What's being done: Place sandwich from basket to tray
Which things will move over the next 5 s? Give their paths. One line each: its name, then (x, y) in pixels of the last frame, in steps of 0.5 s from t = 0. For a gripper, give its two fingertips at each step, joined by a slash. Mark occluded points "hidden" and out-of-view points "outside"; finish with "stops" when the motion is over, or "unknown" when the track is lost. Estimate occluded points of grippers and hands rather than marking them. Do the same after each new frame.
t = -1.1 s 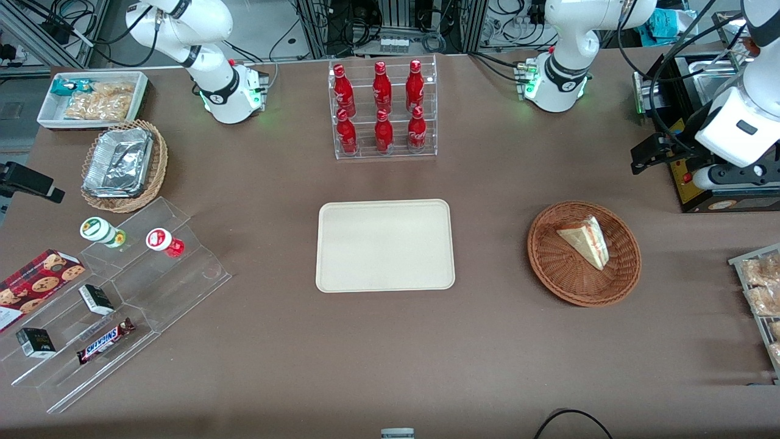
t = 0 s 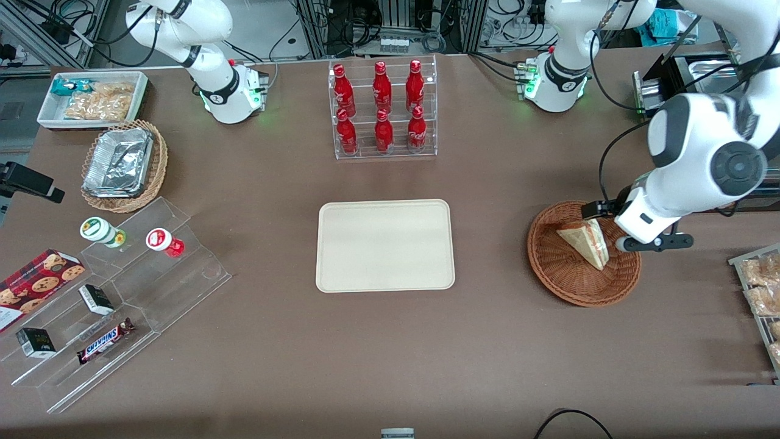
triangular sandwich: (586, 240) (586, 240) (586, 240) (586, 240) (575, 241) (515, 249) (432, 253) (399, 246) (389, 243) stops
gripper: (588, 216)/(626, 213) (580, 235)/(609, 218) (581, 244)/(599, 218) (574, 245)/(585, 227) (570, 232)/(577, 227) (512, 237)/(517, 235) (429, 240)/(434, 238) (393, 232)/(399, 231) (386, 231)/(391, 229) (373, 234)/(396, 228) (392, 234)/(426, 224)

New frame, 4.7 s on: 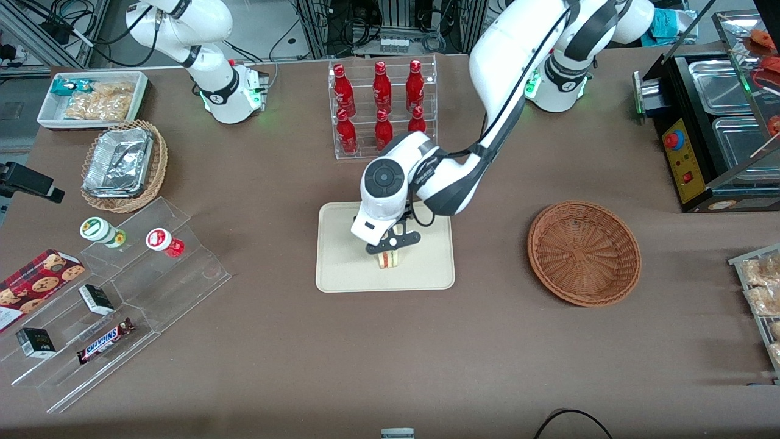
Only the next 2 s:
gripper: (370, 230)/(401, 222) (406, 237)/(440, 225) (484, 235)/(521, 225) (559, 185)/(602, 182) (638, 161)/(685, 162)

